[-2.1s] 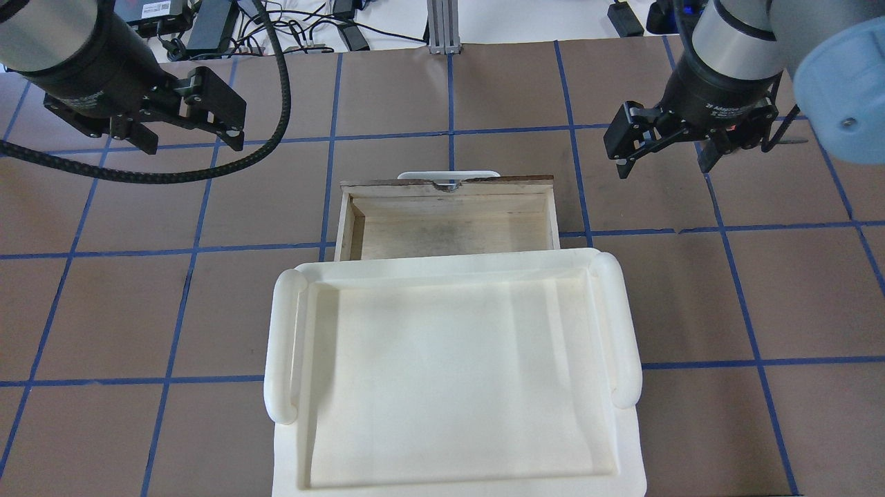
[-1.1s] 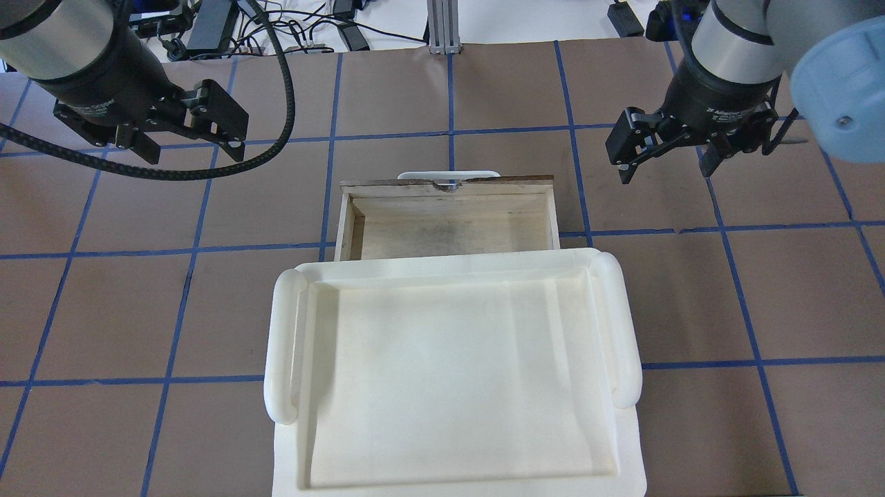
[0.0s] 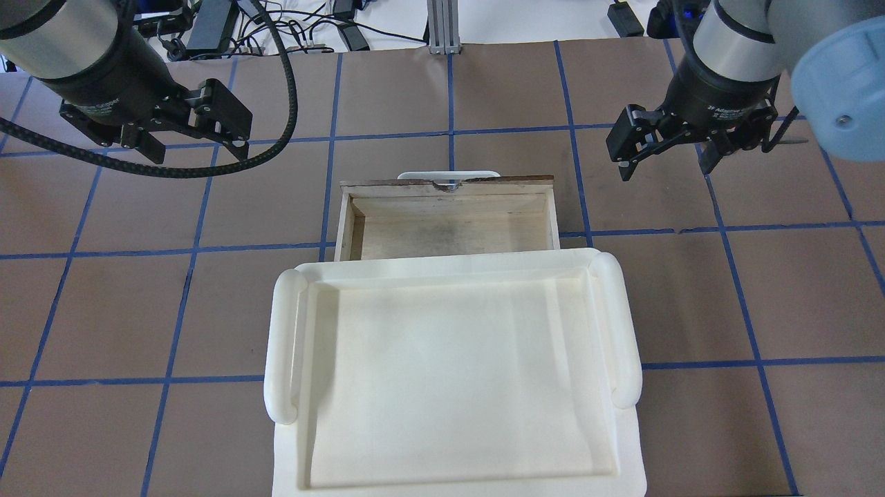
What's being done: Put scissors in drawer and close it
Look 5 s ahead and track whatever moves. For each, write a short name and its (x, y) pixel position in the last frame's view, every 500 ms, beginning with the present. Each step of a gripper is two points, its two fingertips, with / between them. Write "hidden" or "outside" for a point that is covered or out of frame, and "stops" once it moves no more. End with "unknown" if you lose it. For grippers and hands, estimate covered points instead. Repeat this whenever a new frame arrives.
robot's right gripper: (627, 174)/(700, 167) (658, 172)/(722, 150) (701, 168)/(737, 127) (703, 162)/(724, 117) (717, 166)/(728, 124) (756, 159)/(755, 116) (779, 150)/(773, 108) (781, 157)/(774, 117) (774, 158)/(765, 123) (769, 162)/(760, 126) (765, 157)/(759, 131)

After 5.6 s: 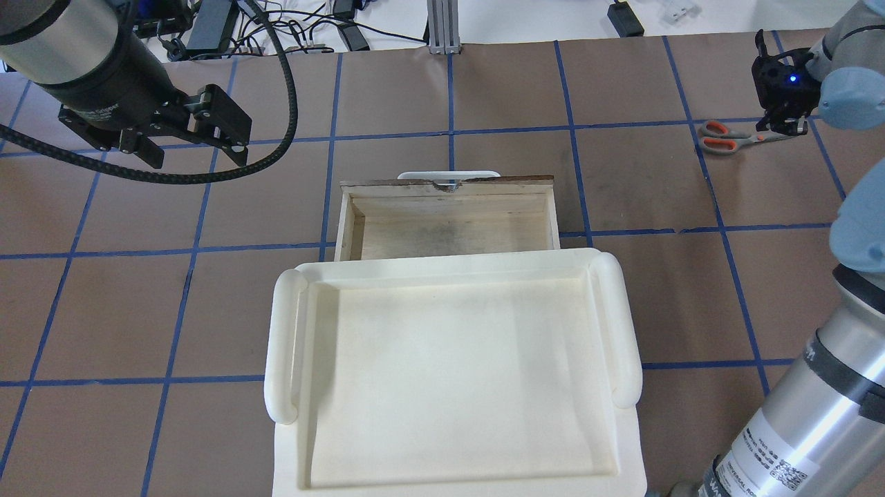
orange and grey scissors: (747, 137) (747, 137) (747, 137) (747, 137) (747, 137) (747, 140) (740, 136) (712, 123) (683, 109) (598, 115) (517, 143)
robot's right gripper: (764, 125)/(764, 125) (761, 128)/(758, 118) (763, 142)/(750, 106) (760, 150)/(745, 113) (756, 154)/(743, 120) (753, 147)/(747, 131) (751, 141)/(746, 129) (746, 127)/(740, 114) (699, 116)/(693, 102) (597, 127)/(596, 112) (515, 155)/(514, 138)

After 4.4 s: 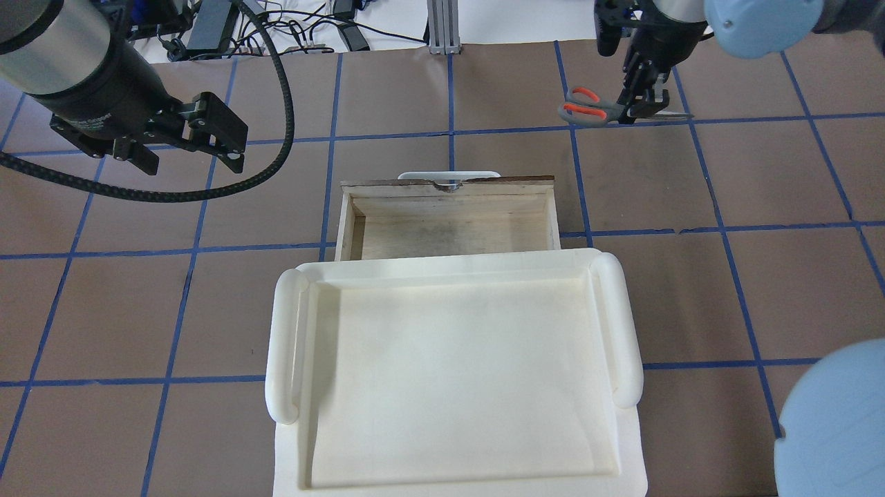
orange and grey scissors: (622, 110) (531, 134) (479, 169) (470, 193) (458, 212) (452, 233) stops
robot's left gripper: (160, 167)/(238, 164) (157, 169)/(236, 166) (156, 169)/(236, 166) (154, 170)/(234, 167) (155, 174)/(234, 171) (157, 173)/(236, 170) (154, 173)/(234, 171) (153, 174)/(233, 171) (155, 174)/(234, 171) (166, 155)/(243, 151) (212, 127)/(282, 123)
robot's right gripper: (625, 121)/(622, 107) (530, 146)/(529, 130) (486, 180)/(484, 163) (475, 202)/(472, 185) (462, 224)/(458, 208) (458, 236)/(454, 219) (456, 239)/(453, 207) (455, 180)/(473, 145) (511, 128)/(557, 100) (590, 128)/(646, 112) (608, 121)/(669, 110)

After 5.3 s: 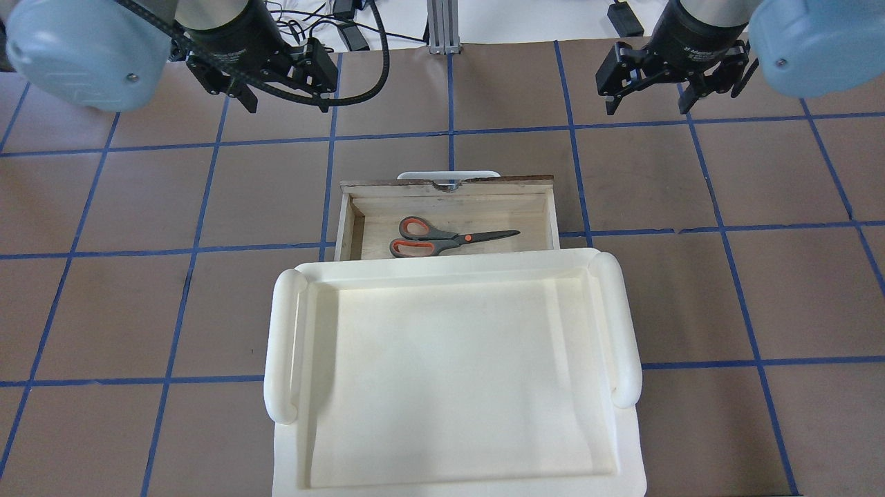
robot's left gripper: (256, 108)/(322, 106) (316, 112)/(375, 113) (346, 113)/(403, 114) (358, 122)/(414, 121) (371, 142)/(425, 142) (383, 148)/(435, 147) (395, 151)/(446, 151) (396, 163)/(447, 163) (397, 169)/(448, 169) (397, 171)/(448, 171) (396, 178)/(447, 178)
robot's right gripper: (612, 109)/(679, 108) (619, 117)/(690, 119) (625, 133)/(698, 136) (625, 136)/(699, 139) stops

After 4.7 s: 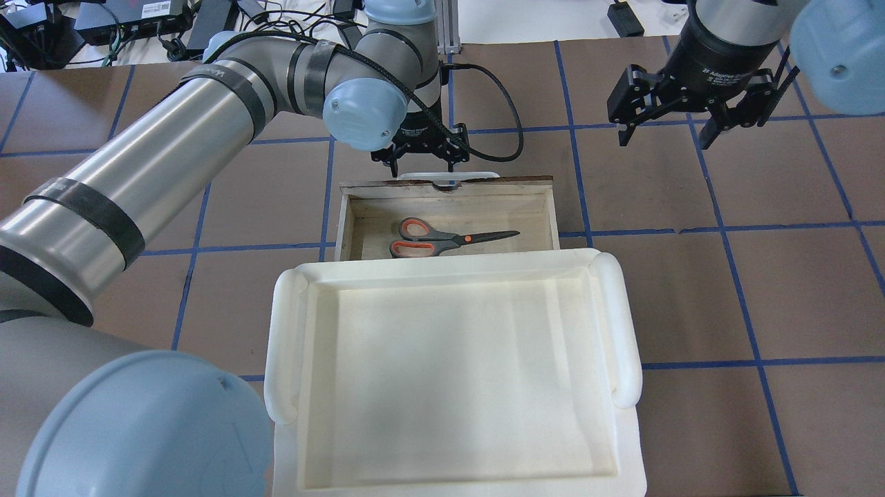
orange and grey scissors: (451, 239) (449, 244) (447, 254) (445, 264) hidden hidden hidden hidden hidden hidden hidden
wooden drawer with white handle: (448, 233) (446, 239) (444, 249) (442, 262) (442, 275) (442, 290) (443, 302) (447, 312) hidden hidden hidden
robot's left gripper: (397, 173)/(448, 173) (395, 179)/(446, 180) (389, 186)/(442, 187) (385, 197)/(438, 199) (380, 211)/(434, 213) (375, 220)/(431, 222) (371, 234)/(428, 236) (378, 242)/(435, 246) (386, 253)/(444, 259) (386, 257)/(444, 263) (393, 262)/(451, 266)

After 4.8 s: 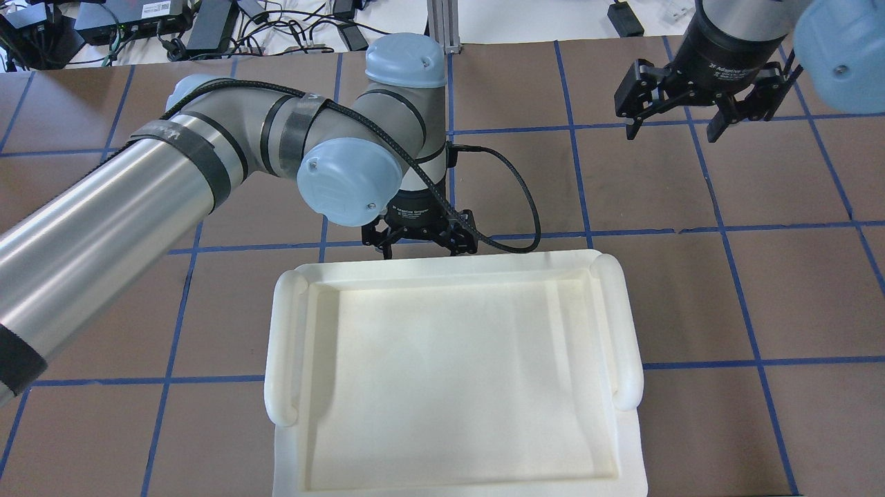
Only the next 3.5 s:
robot's left gripper: (391, 261)/(449, 265) (393, 258)/(452, 262) (367, 192)/(428, 197) (269, 123)/(340, 125) (205, 128)/(284, 124) (182, 137)/(263, 129) stops

